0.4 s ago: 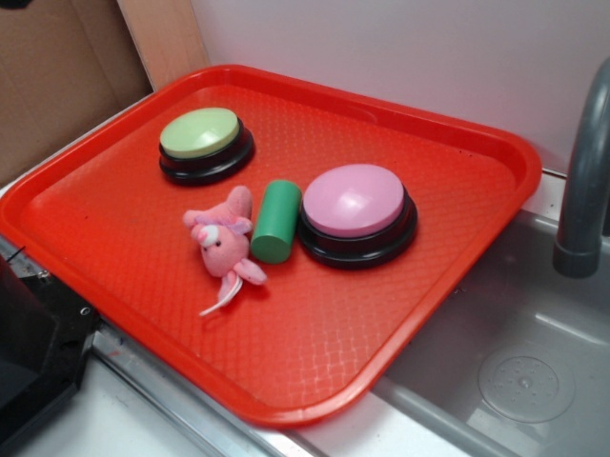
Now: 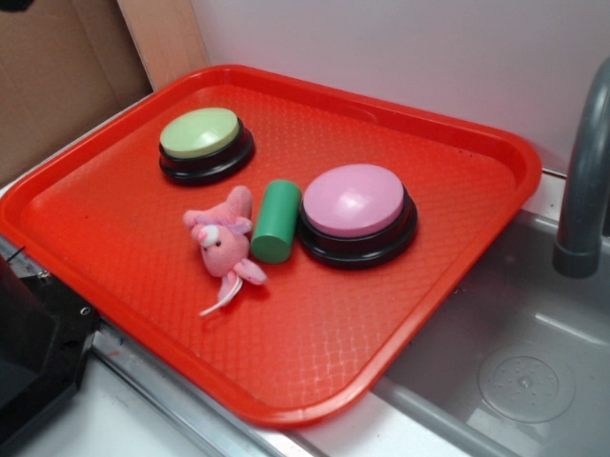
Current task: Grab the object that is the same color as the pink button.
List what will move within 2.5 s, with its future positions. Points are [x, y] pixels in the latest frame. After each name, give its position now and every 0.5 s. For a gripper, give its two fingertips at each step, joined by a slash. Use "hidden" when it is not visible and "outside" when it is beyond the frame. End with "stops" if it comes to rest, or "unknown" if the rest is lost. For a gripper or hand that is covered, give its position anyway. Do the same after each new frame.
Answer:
pink plush bunny: [225, 242] [225, 242] [224, 242] [220, 249] [220, 253] [221, 254]
black robot gripper: outside outside [187, 209]/[189, 183] [206, 263]/[217, 209] [211, 272]/[224, 216] [214, 274]/[226, 223]

